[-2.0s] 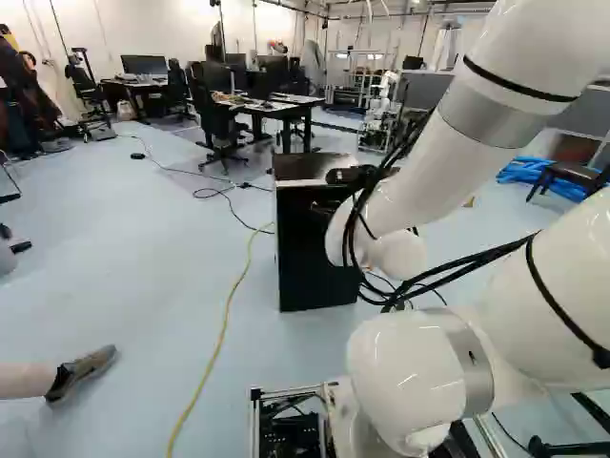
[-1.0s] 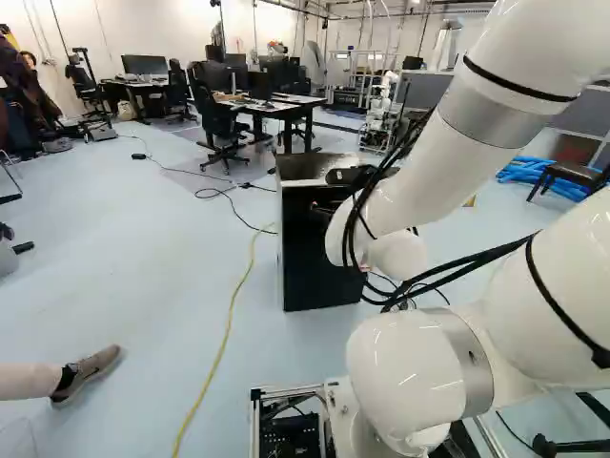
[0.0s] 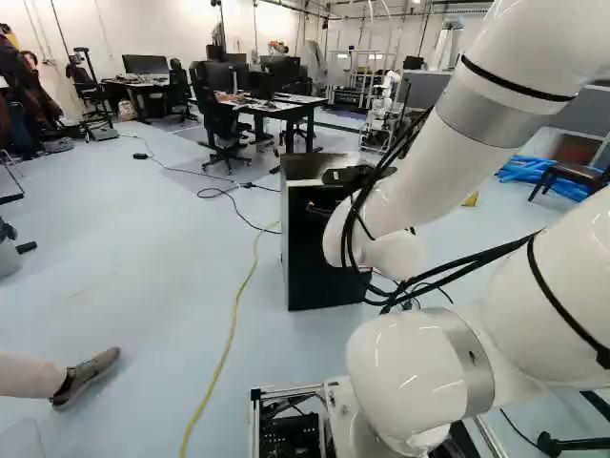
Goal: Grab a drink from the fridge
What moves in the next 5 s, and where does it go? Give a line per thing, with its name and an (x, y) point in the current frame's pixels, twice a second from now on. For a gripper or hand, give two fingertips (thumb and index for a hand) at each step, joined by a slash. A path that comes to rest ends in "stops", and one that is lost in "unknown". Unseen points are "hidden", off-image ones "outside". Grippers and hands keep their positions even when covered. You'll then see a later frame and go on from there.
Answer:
white game controller: hidden hidden hidden (14, 390) (40, 383) (51, 383) stops
hand (bare wrist) on the left: outside outside outside (10, 394)/(30, 401) (38, 386)/(58, 393) (48, 387)/(68, 393) stops
hand (wristwatch) on the right: outside outside outside (14, 374)/(42, 366) (39, 367)/(64, 360) (49, 368)/(74, 362) (50, 368)/(75, 362) stops
robot's right gripper: (312, 203)/(353, 201) (302, 202)/(343, 200) (293, 199)/(334, 199) (285, 197)/(326, 198) (277, 200)/(318, 202) (270, 203)/(310, 205) (266, 209)/(305, 212) (263, 214)/(300, 218) (261, 209)/(297, 216) (267, 204)/(302, 215) (272, 201)/(304, 215)

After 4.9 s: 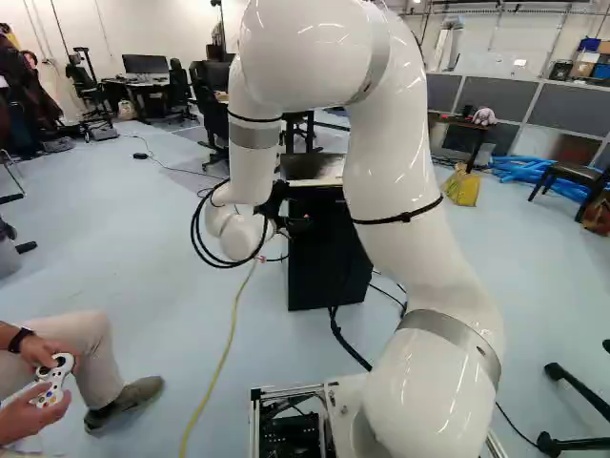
robot's right gripper: (272, 202)/(305, 216) (274, 198)/(305, 215) (274, 194)/(304, 211) (276, 189)/(306, 205) (276, 191)/(307, 202) (276, 191)/(307, 202) (276, 196)/(307, 207) (278, 197)/(308, 208) (283, 196)/(313, 207) (287, 194)/(317, 206) (288, 192)/(318, 203)

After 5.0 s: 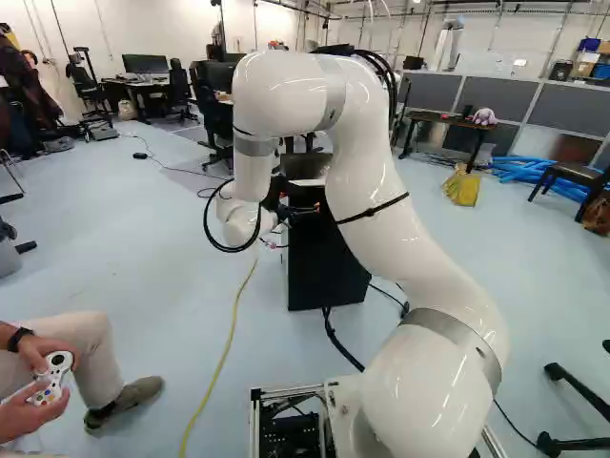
black mini fridge door: (335, 244) (335, 244) (337, 250) (341, 260) (345, 264) (351, 269) (357, 274) (366, 279) (375, 281) (376, 281) (380, 282)
robot's right gripper: (288, 192)/(318, 203) (291, 191)/(320, 203) (296, 194)/(326, 206) (306, 198)/(336, 210) (317, 204)/(349, 216) (330, 211)/(363, 223) (340, 221)/(377, 233) (352, 234)/(393, 244) (365, 242)/(409, 251) (368, 243)/(413, 253) (378, 245)/(423, 259)

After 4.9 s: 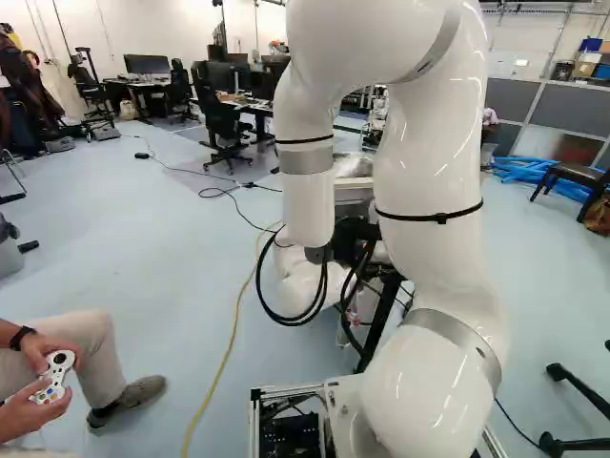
black mini fridge door: (378, 281) (385, 282) (390, 282) (395, 282) (400, 282) (409, 281) (417, 280) (425, 277) (431, 274) stops
robot's right gripper: (376, 245)/(421, 258) (386, 245)/(432, 261) (393, 243)/(438, 262) (405, 245)/(449, 268) (416, 244)/(456, 272) (430, 242)/(463, 273) (446, 239)/(472, 273) (463, 237)/(482, 271) (479, 235)/(491, 270) (470, 229)/(493, 262) (446, 221)/(483, 248)

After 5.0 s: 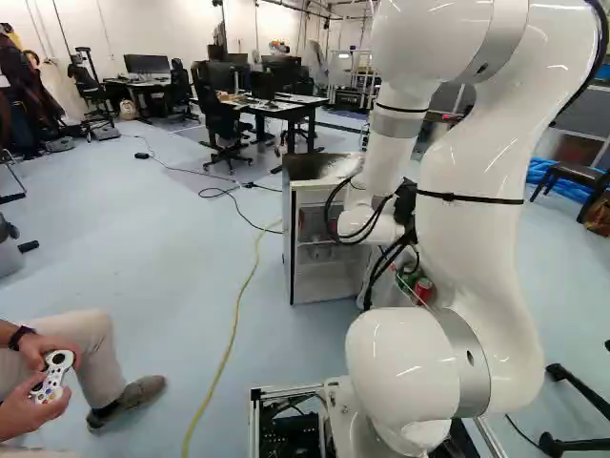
hand (wristwatch) on the right: (40, 368)/(77, 360) (40, 368)/(77, 360) (41, 369)/(77, 359) (41, 370)/(77, 359) (42, 371)/(76, 359) (42, 371)/(76, 359) (43, 370)/(76, 359) (48, 368)/(77, 358) (50, 366)/(77, 356) (55, 362)/(77, 354) (58, 360)/(77, 353)
robot's right gripper: (446, 221)/(483, 248) (419, 216)/(464, 236) (392, 211)/(438, 223) (370, 208)/(413, 214) (351, 213)/(390, 214) (335, 218)/(371, 216) (322, 228)/(355, 222) (322, 234)/(354, 229) (320, 237)/(351, 232) (321, 240)/(350, 235) (321, 246)/(350, 241)

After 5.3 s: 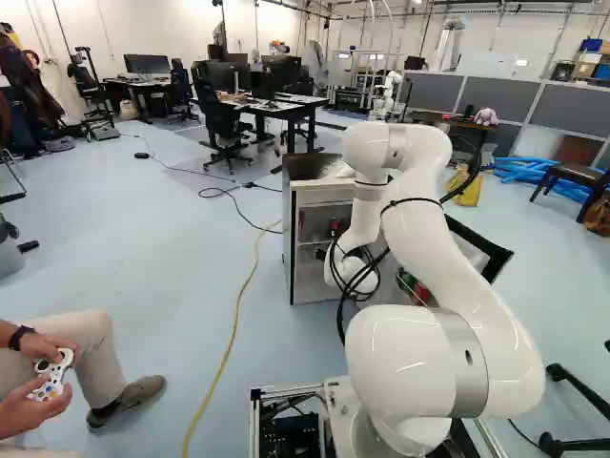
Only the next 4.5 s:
robot's right gripper: (321, 248)/(350, 247) (321, 249)/(349, 249) (320, 246)/(348, 246) (318, 242)/(345, 242) (316, 238)/(343, 238) (316, 235)/(343, 235) (316, 234)/(343, 234) (317, 233)/(341, 233) stops

